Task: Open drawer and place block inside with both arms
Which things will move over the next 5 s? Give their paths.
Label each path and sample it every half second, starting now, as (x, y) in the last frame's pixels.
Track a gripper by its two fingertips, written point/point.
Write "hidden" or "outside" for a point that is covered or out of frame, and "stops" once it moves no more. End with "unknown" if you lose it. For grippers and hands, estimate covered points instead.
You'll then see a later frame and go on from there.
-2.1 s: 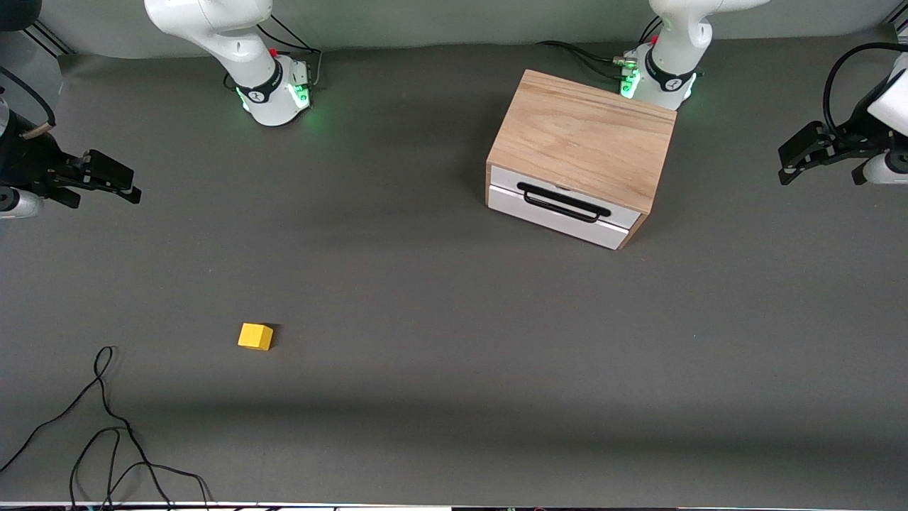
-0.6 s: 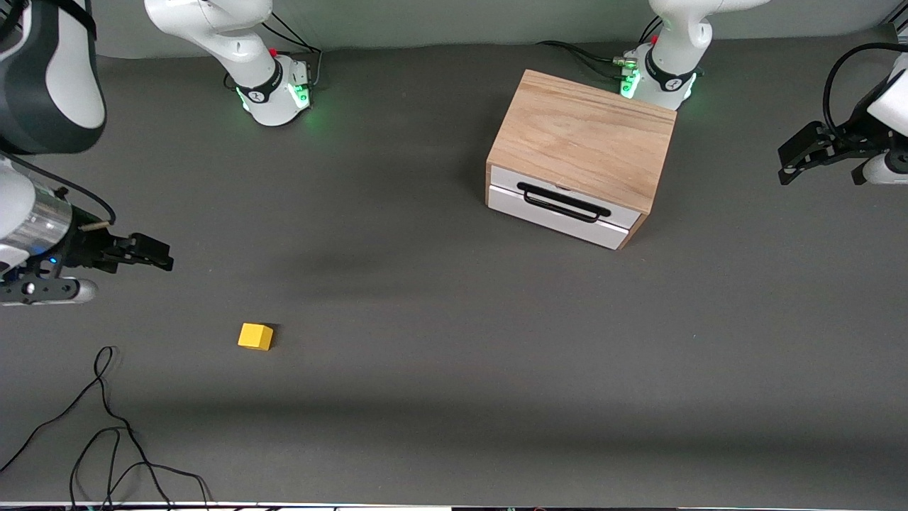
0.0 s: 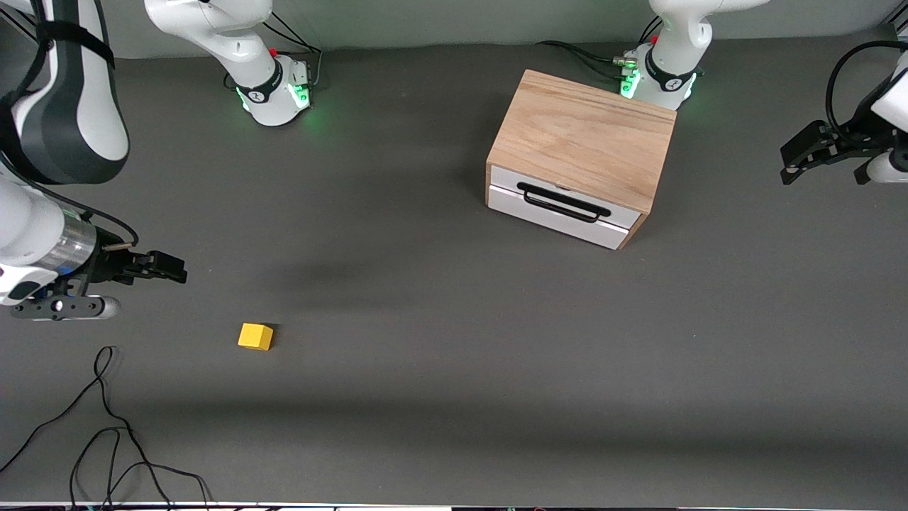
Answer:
robot's left gripper: (788, 179)/(856, 178) (794, 186)/(864, 185) (776, 215)/(838, 214) (713, 230)/(759, 204) (639, 246)/(669, 206) (584, 246)/(614, 210) (567, 243)/(593, 210) (558, 244)/(583, 212) (557, 245)/(581, 213) (556, 256)/(579, 224) (551, 276)/(574, 243)
robot's right gripper: (135, 280)/(183, 279) (142, 287)/(190, 286) (149, 295)/(196, 294) (160, 308)/(206, 307) (174, 316)/(217, 316) (192, 317)/(233, 317) (210, 326)/(249, 325) (227, 331)/(264, 331) stops

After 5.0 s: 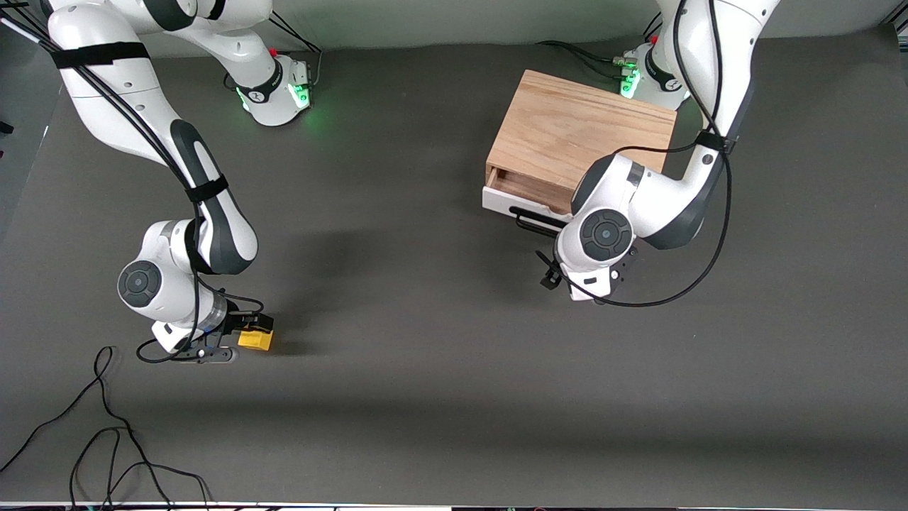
yellow block: (255, 336) (255, 336) (253, 338) (250, 342) (250, 338) (340, 277) (463, 226) (517, 211) (522, 211) (522, 209) hidden
white-fronted drawer with black handle: (567, 197) (563, 210) stops
robot's left gripper: (552, 275)/(574, 241) (554, 295)/(576, 261) (557, 316)/(580, 280) (627, 282)/(670, 249) (765, 243)/(831, 243) (826, 241)/(896, 263) (817, 201)/(884, 215) (790, 170)/(856, 182) (784, 169)/(850, 170) (771, 169)/(839, 170) (774, 170)/(841, 171)
robot's right gripper: (231, 330)/(267, 330) (240, 331)/(262, 331) (240, 332)/(262, 331) (236, 337)/(258, 337) (233, 330)/(257, 333) (325, 264)/(352, 271) (456, 203)/(484, 209) (510, 196)/(535, 202) (516, 188)/(540, 195) (512, 194)/(535, 202) (501, 204)/(533, 214)

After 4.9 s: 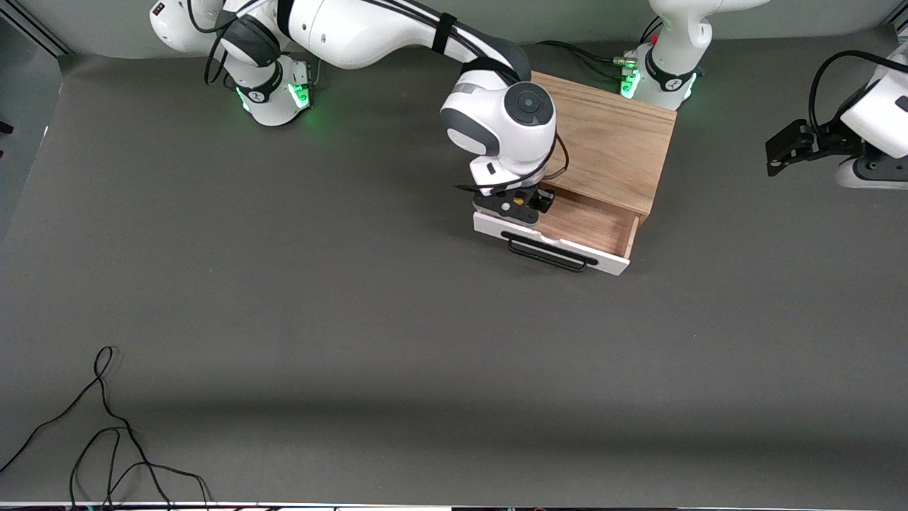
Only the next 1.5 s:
robot's right gripper: (504, 203)/(530, 212) (494, 205)/(537, 219) (326, 232)/(375, 250) (156, 254)/(205, 264)

